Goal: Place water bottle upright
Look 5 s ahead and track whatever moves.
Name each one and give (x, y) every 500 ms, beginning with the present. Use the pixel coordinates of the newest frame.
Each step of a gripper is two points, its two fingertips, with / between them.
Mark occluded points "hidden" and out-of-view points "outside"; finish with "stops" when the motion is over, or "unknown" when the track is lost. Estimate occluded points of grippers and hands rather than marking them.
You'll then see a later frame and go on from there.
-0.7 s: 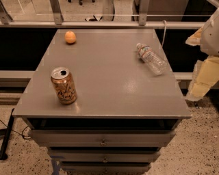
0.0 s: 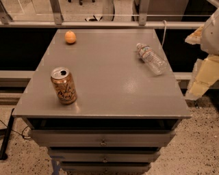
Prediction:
clear plastic water bottle: (152, 59) (152, 59) (152, 59) (152, 59) (152, 59) (152, 59) (152, 59) (152, 58) (152, 56) (147, 47) (145, 39)
robot gripper with yellow fingers: (188, 98)/(187, 41) (168, 81)/(175, 36) (151, 68)/(164, 34) (137, 58)/(153, 33) (131, 56)/(150, 36) (129, 58)/(150, 40) (131, 60)/(151, 44) (134, 58)/(148, 45) (138, 57)/(145, 47) (131, 46)/(139, 37) (128, 38)/(136, 29)

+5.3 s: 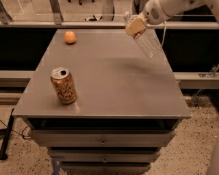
clear plastic water bottle: (143, 36) (142, 38) (140, 39) (138, 41) (138, 46) (138, 50) (138, 52) stops
robot gripper with yellow fingers: (127, 33)/(135, 25) (128, 32)/(135, 22) (130, 34)/(137, 22) (130, 37)/(139, 25) (131, 43)/(140, 29) (131, 46)/(141, 32) (131, 48)/(141, 35) (132, 48)/(142, 35) (132, 48)/(142, 36) (133, 56)/(143, 36) (138, 66)/(146, 31)

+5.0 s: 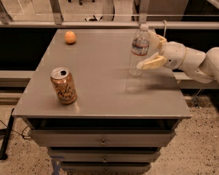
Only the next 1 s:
robot gripper with yellow fingers: (138, 66)/(146, 31) (148, 71)/(156, 37) (164, 77)/(171, 44)

